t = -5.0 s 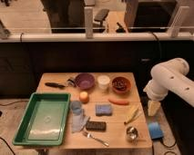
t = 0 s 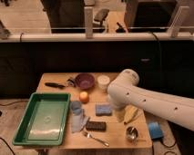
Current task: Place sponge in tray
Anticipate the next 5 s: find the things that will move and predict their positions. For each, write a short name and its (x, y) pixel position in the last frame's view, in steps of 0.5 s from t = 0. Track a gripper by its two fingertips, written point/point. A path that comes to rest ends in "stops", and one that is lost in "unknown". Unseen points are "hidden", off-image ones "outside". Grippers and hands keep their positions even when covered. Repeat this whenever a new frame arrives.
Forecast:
robot gripper: (120, 122)/(116, 107) (117, 123)/(111, 107) (114, 123)/(105, 106) (111, 124)/(99, 106) (108, 125)/(94, 105) (105, 126)/(91, 106) (104, 127)/(90, 108) (105, 126)/(92, 108) (108, 124)/(95, 106) (111, 122)/(99, 104) (111, 120)/(101, 103)

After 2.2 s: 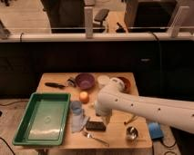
blue sponge: (104, 110) (104, 110) (104, 110) (104, 110) (104, 110) (104, 110) (104, 110) (105, 112) (106, 113) (106, 112) (106, 111)
robot gripper: (106, 125)/(92, 105) (105, 127)/(90, 107) (103, 128)/(89, 109) (106, 126)/(93, 107) (109, 123)/(97, 105) (111, 121)/(100, 104) (111, 120)/(102, 104) (109, 120)/(104, 107) (108, 119)/(106, 109) (108, 118)/(105, 108) (108, 117)/(105, 107)

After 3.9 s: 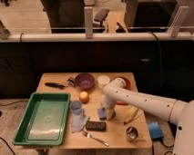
blue sponge: (106, 113) (106, 112) (106, 111) (105, 110) (105, 109) (104, 108) (104, 107) (104, 106) (102, 105) (95, 104) (88, 103)
robot gripper: (109, 119)/(106, 109) (108, 118)/(105, 108) (108, 117)/(105, 107) (108, 116)/(105, 106) (107, 115)/(104, 106) (107, 114)/(104, 105) (107, 113)/(103, 104) (107, 112)/(103, 103) (105, 110)/(101, 102) (100, 108)/(94, 100) (93, 107)/(86, 100)

